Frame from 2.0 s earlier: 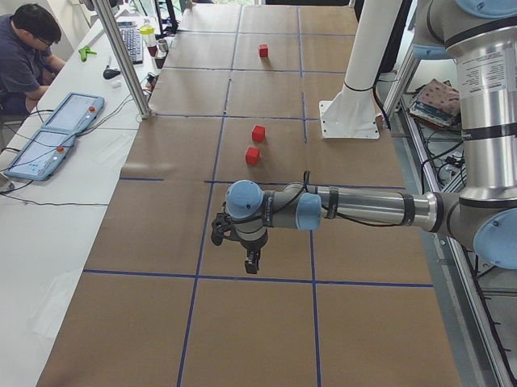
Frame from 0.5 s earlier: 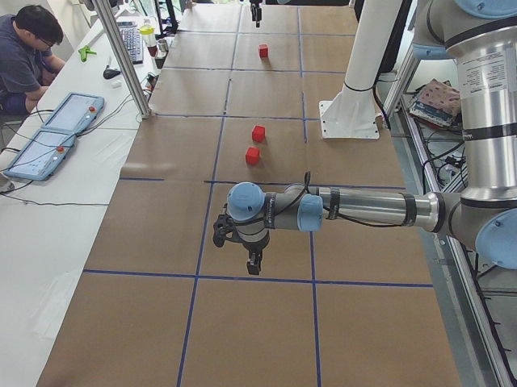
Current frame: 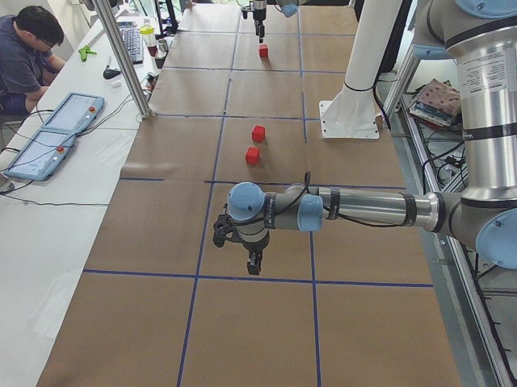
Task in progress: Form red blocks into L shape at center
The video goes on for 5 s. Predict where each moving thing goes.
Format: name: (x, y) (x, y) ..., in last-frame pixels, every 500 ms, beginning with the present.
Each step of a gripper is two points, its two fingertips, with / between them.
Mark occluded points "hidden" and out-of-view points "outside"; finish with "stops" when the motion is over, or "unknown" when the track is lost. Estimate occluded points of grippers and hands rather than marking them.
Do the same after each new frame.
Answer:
red cube: (263, 51) (263, 51) (263, 51) (262, 61) (260, 75) (258, 90) (261, 100) (264, 110) (266, 116) stops
robot's left gripper: (257, 269)/(262, 241) (258, 269)/(262, 242) (258, 269)/(262, 242) (257, 269)/(262, 242) (258, 269)/(262, 242) (258, 270)/(262, 242) (258, 270)/(262, 243) (258, 270)/(262, 243) (258, 271)/(262, 243) (256, 269)/(261, 242) (241, 253)/(248, 226)
robot's right gripper: (262, 45)/(259, 38) (266, 52)/(263, 45) (268, 56)/(265, 50) (265, 55)/(263, 51) (259, 68)/(258, 64) (262, 100)/(262, 94) (267, 115)/(268, 109) (268, 121)/(269, 114) (269, 123)/(269, 115) (254, 110)/(255, 99) (228, 75)/(229, 67)

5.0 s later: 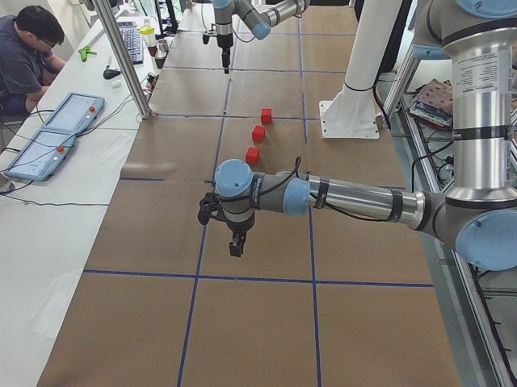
red cube: (258, 134) (258, 134) (258, 134) (258, 134) (258, 134) (258, 134) (258, 134) (258, 133) (256, 130) (251, 119) (252, 116)
robot's left gripper: (241, 253)/(248, 226) (218, 226)/(229, 201) (224, 192)/(234, 170) (240, 153)/(247, 134) (247, 136)/(252, 122) (251, 138)/(256, 124) (254, 138)/(258, 125) (255, 140)/(258, 129) (252, 135)/(254, 127) (247, 124)/(247, 117) (251, 123)/(251, 116)
robot's right gripper: (228, 75)/(229, 67) (222, 36)/(220, 29) (250, 14)/(246, 8) (268, 8)/(265, 1) stops

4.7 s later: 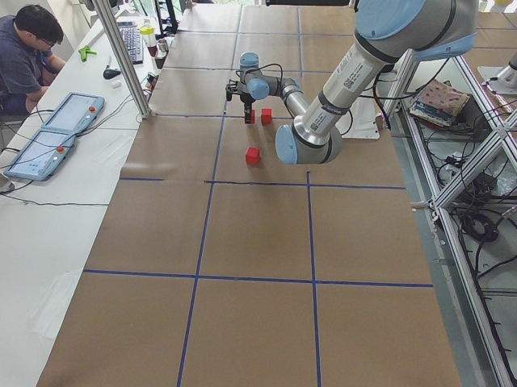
robot's left gripper: (248, 124)/(248, 116) (252, 123)/(251, 116) (252, 123)/(252, 115) (253, 122)/(253, 115) (254, 123)/(253, 115) (254, 123)/(253, 115) (254, 124)/(253, 112) (252, 119)/(252, 107) (245, 134)/(250, 122) (243, 150)/(250, 137) (243, 157)/(249, 144)

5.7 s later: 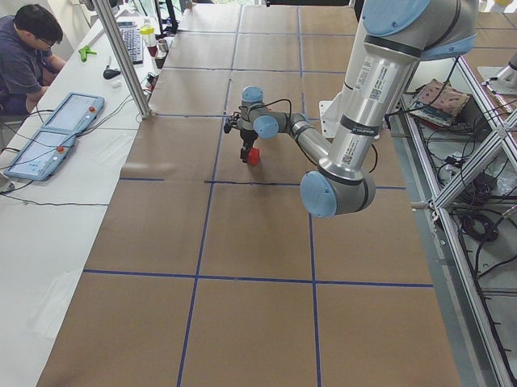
red cube: (252, 156) (252, 156) (251, 146) (250, 136) (249, 126) (252, 125) (255, 123) stops
robot's left gripper: (245, 163)/(250, 151) (246, 162)/(249, 154) (247, 152)/(249, 143) (247, 143)/(241, 135) (253, 134)/(242, 131) (255, 131)/(244, 130) (262, 128)/(251, 128) (263, 128)/(252, 127) (263, 127)/(251, 127) (266, 125)/(248, 123) (269, 122)/(252, 117)

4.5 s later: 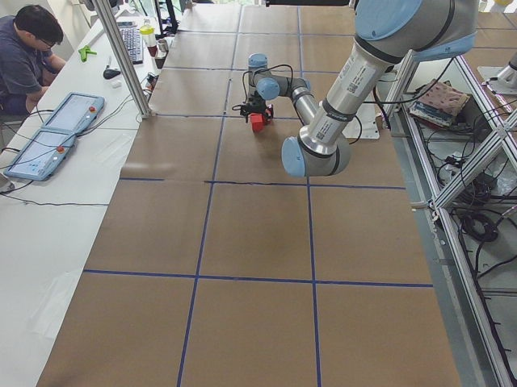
robot's left gripper: (266, 125)/(248, 123) (269, 122)/(252, 117) (265, 136)/(253, 124) (246, 163)/(247, 147) (231, 217)/(241, 196) (243, 289)/(252, 260) (253, 301)/(258, 271) (249, 298)/(255, 268) stops

